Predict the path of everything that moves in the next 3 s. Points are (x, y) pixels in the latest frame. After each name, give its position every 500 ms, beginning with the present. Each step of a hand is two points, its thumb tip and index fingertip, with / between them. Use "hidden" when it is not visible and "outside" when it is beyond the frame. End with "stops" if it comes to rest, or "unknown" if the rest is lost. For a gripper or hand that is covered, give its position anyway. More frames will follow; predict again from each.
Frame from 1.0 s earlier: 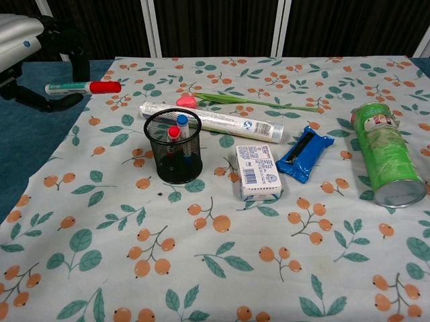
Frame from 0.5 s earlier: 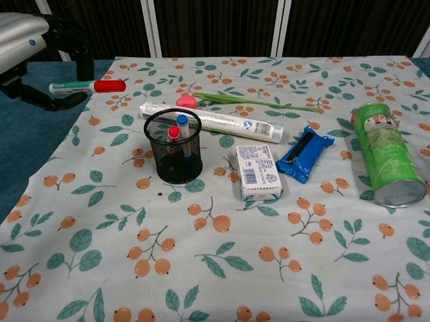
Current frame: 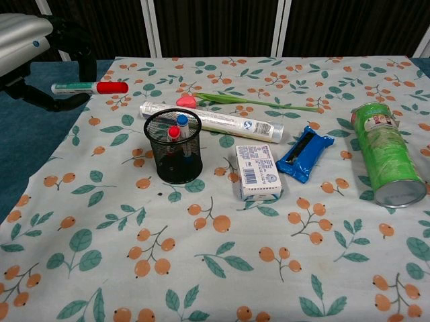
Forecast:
red-capped marker: (90, 88) (118, 79) (169, 75) (189, 81) (193, 100) (181, 138) (181, 138)
robot hand: (87, 97)/(89, 80) (114, 90)/(115, 75) (165, 86)/(164, 73) (187, 91)/(186, 79) (192, 107)/(191, 93) (181, 113)/(193, 98) (112, 78)/(128, 40)

